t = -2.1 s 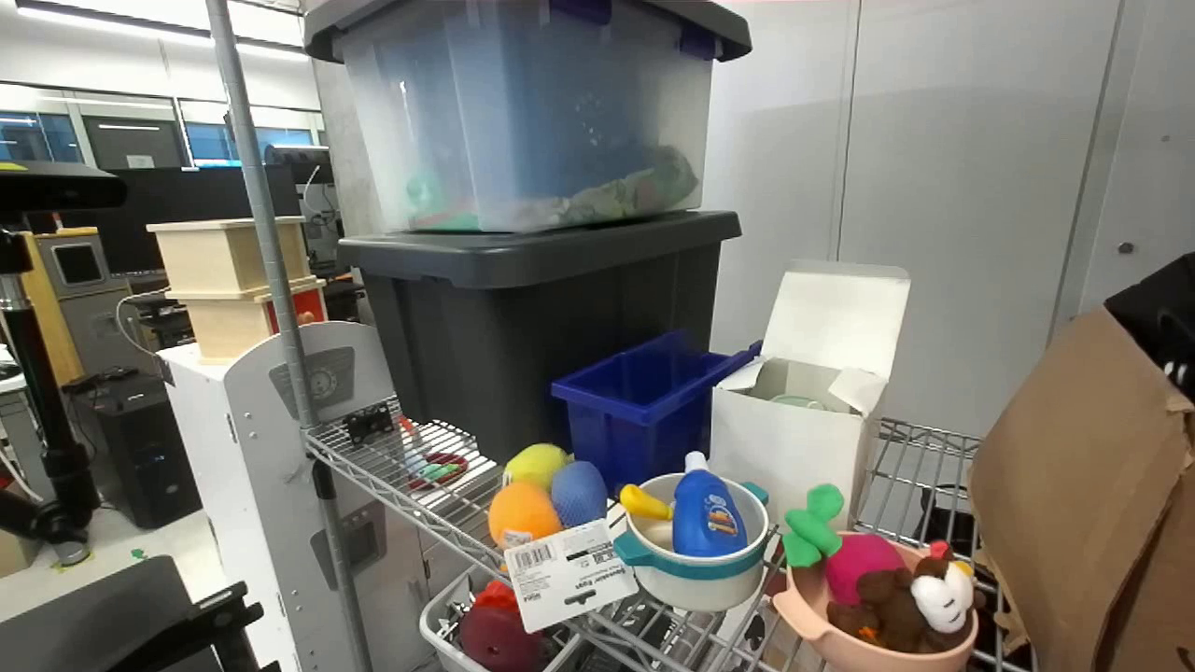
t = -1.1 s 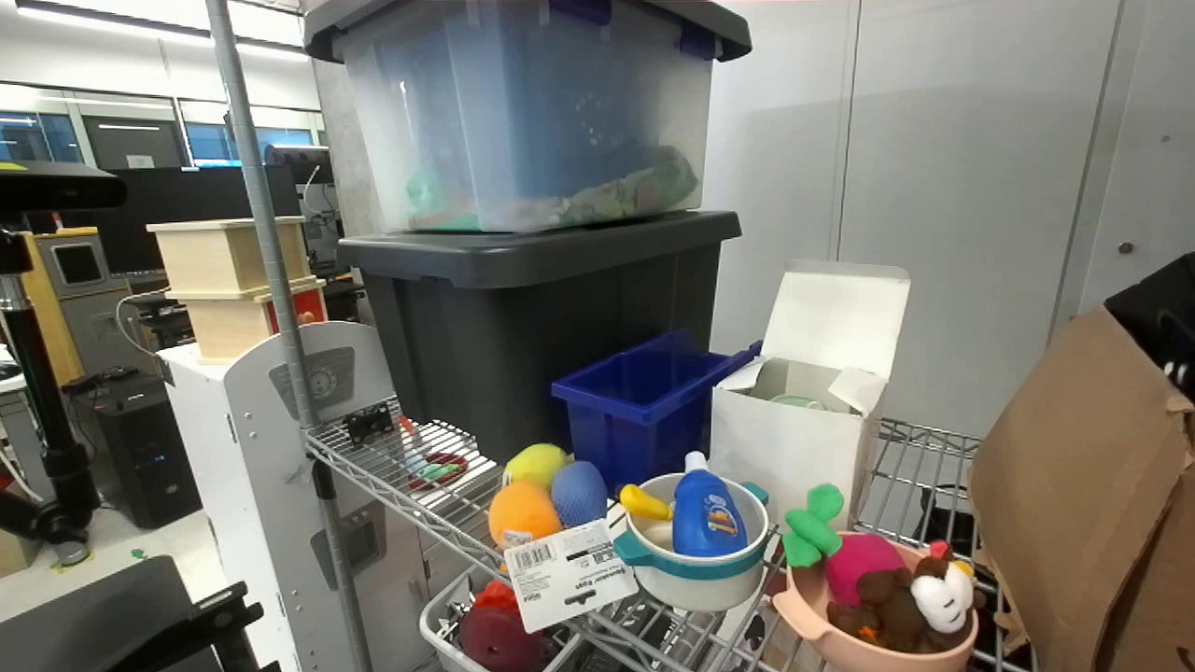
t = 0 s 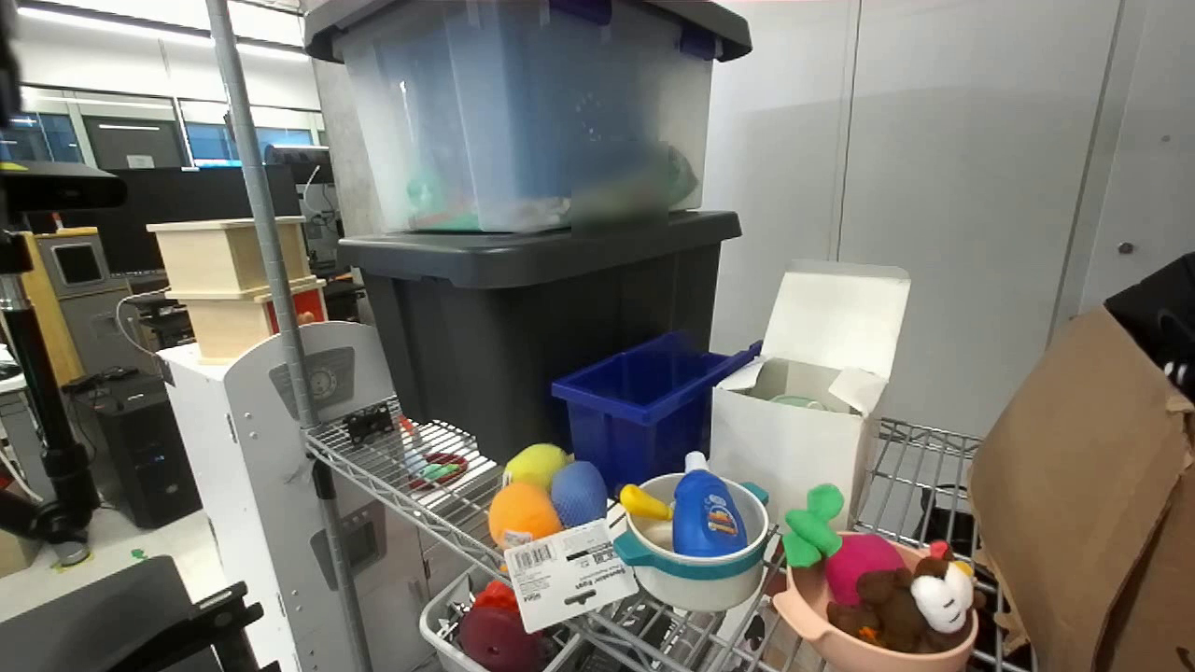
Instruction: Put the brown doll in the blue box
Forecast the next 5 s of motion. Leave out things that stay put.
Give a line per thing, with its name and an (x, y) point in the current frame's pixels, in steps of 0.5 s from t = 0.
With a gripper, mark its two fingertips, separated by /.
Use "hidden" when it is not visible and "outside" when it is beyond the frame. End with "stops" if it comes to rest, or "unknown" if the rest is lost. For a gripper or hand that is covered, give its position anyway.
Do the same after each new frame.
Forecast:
gripper: outside (307, 331)/(246, 291) (480, 324)/(365, 297) (586, 331)/(459, 312) (668, 334)/(545, 319) (713, 378)/(602, 359) (740, 450)/(635, 424) (758, 462)/(648, 442) (754, 495)/(642, 474) (796, 484)/(680, 463) (959, 511)/(803, 476)

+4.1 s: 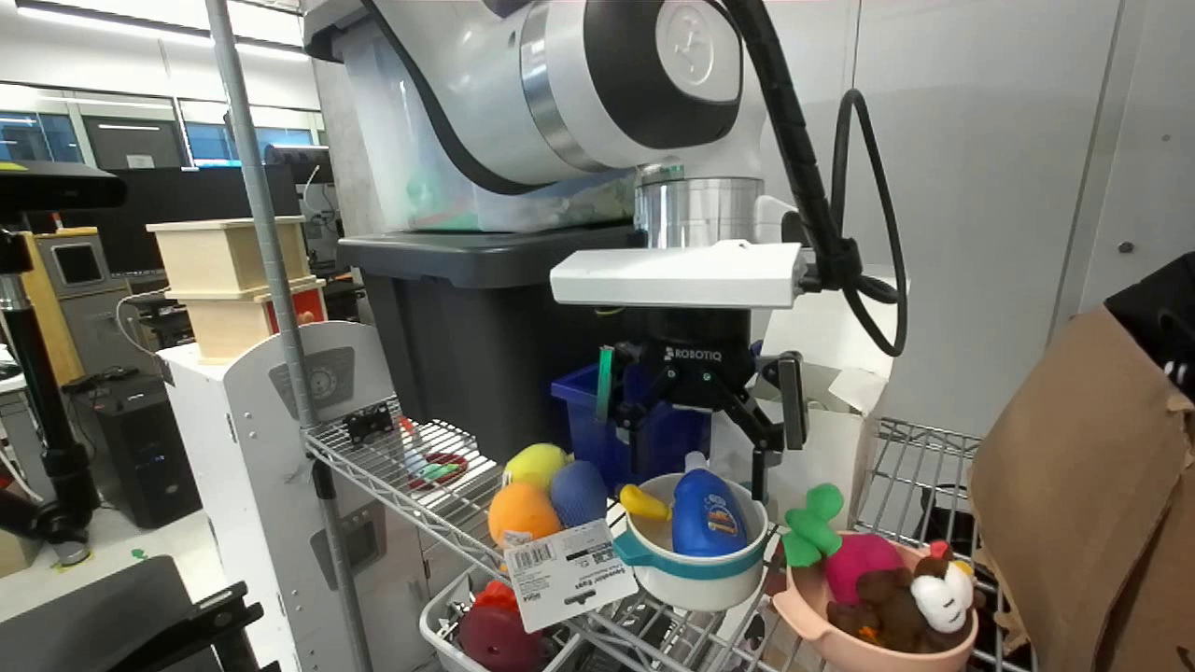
gripper: (756, 494)/(644, 474) (834, 485)/(709, 462) (983, 539)/(820, 498) (987, 639)/(827, 575) (978, 584)/(834, 522) (974, 587)/(832, 524) (975, 594)/(833, 530) (980, 598)/(836, 533) (977, 624)/(834, 553) (947, 617)/(858, 571) (904, 602)/(893, 597)

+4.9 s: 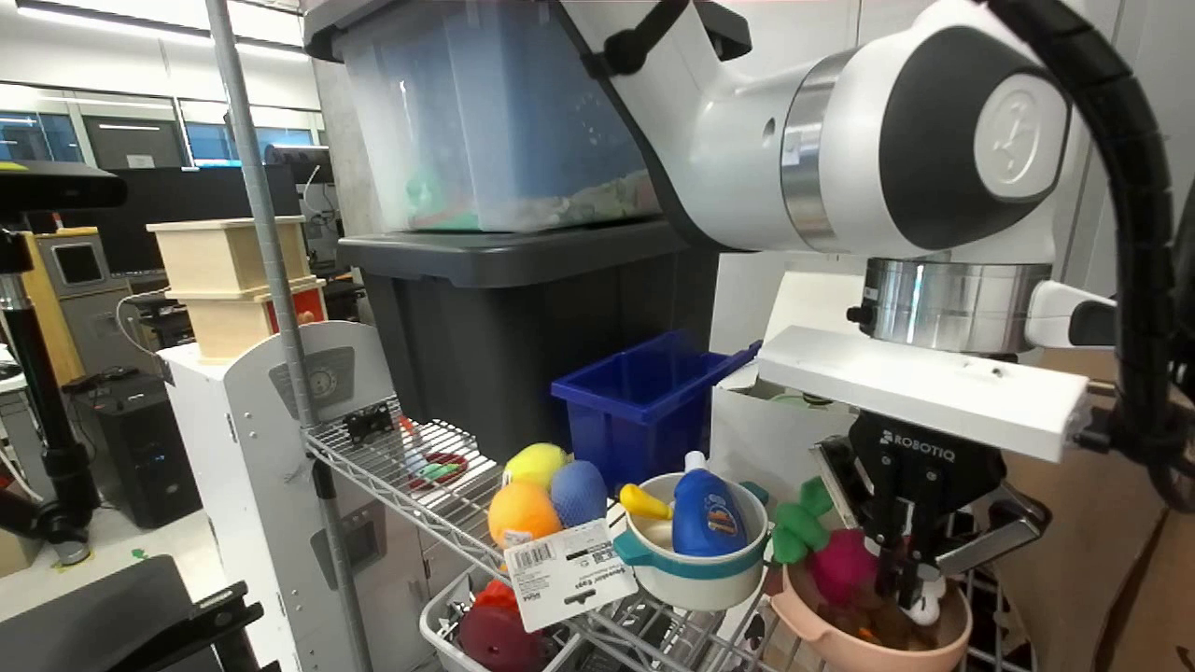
brown and white plush doll: (904, 603) (921, 575) (938, 547) (939, 503) (863, 399) (742, 325) (654, 304) (661, 327) (627, 314) (608, 309) (614, 311)
gripper: (909, 604)/(890, 594) (901, 598)/(894, 594) (933, 578)/(926, 575) (952, 504)/(944, 501) (863, 389)/(856, 387) (736, 313)/(730, 312) (646, 292)/(642, 291) (660, 317)/(655, 317) (628, 298)/(623, 297) (591, 300)/(587, 300) (609, 305)/(605, 305)

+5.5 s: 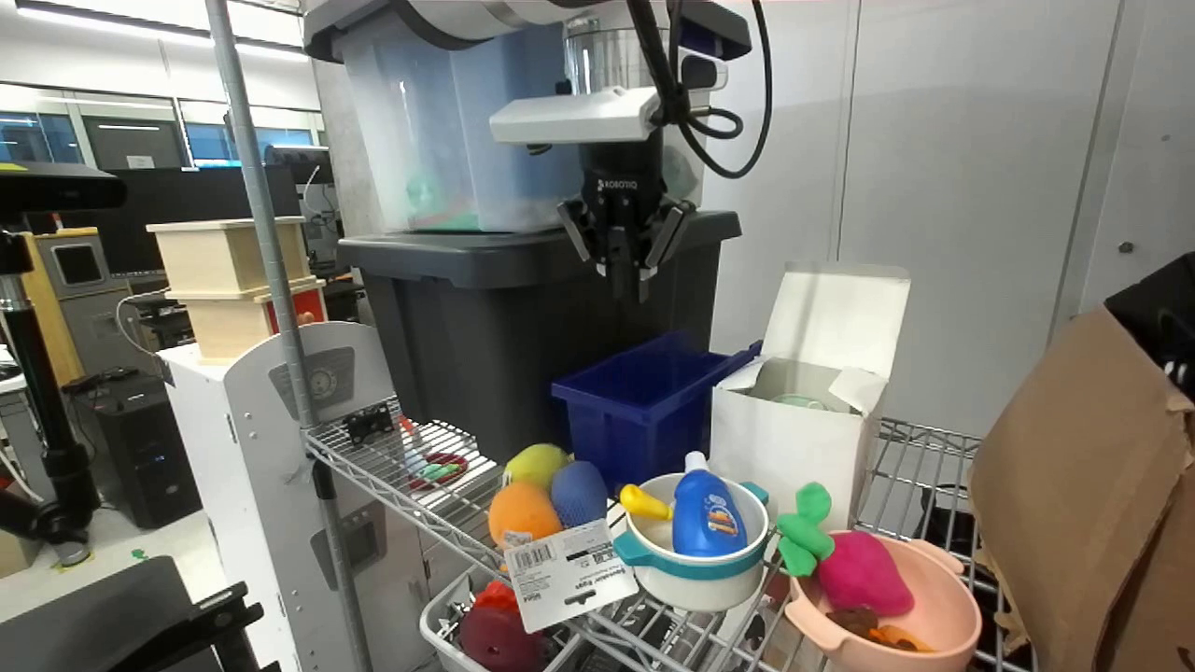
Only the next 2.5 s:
gripper: (639, 301)/(619, 298) (691, 298)/(626, 290) (780, 303)/(676, 290) (788, 303)/(642, 284) (563, 339)/(447, 313) (438, 329)/(336, 307)

